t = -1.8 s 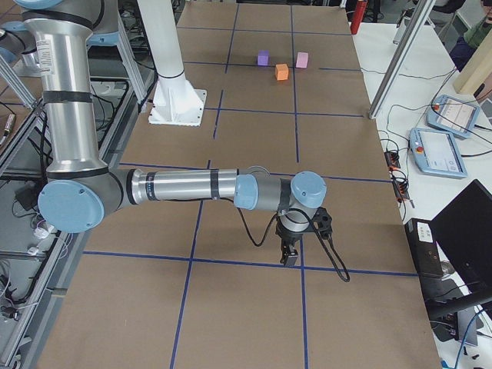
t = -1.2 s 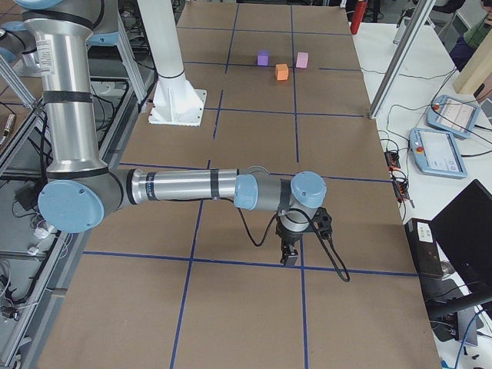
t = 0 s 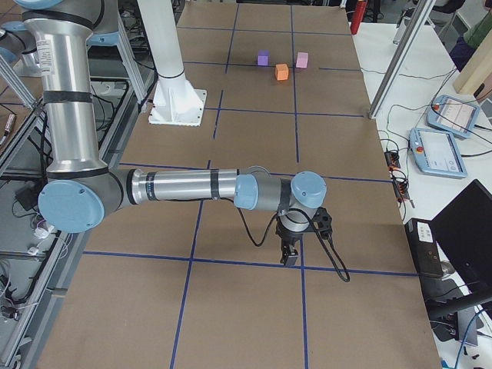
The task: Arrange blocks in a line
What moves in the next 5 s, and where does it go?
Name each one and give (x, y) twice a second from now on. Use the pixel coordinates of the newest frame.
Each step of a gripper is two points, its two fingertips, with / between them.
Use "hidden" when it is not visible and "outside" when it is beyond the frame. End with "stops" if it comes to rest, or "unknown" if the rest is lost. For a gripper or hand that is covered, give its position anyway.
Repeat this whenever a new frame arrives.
orange block: (281, 72) (281, 72) (281, 72) (281, 72) (281, 72) (281, 72) (281, 72) (281, 72) (282, 66) (284, 56) (285, 50)
left gripper: outside (286, 17)/(287, 12) (287, 32)/(287, 27) (288, 48)/(287, 44) (290, 65)/(287, 60) (287, 70)/(285, 65) (285, 73)/(283, 68) (283, 75)/(282, 70) (283, 70)/(283, 65) (284, 59)/(285, 54) (285, 54)/(286, 48)

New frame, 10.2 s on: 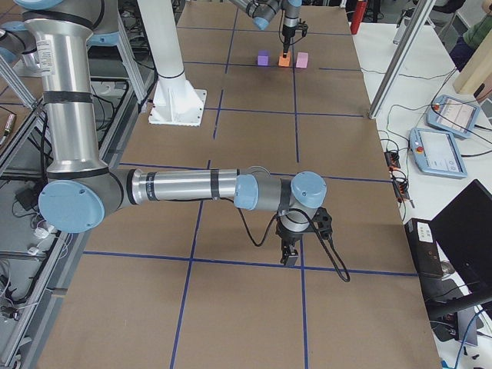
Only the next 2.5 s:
left gripper: (285, 58)/(286, 52) (287, 38)/(288, 33) (289, 18)/(290, 14) outside outside outside

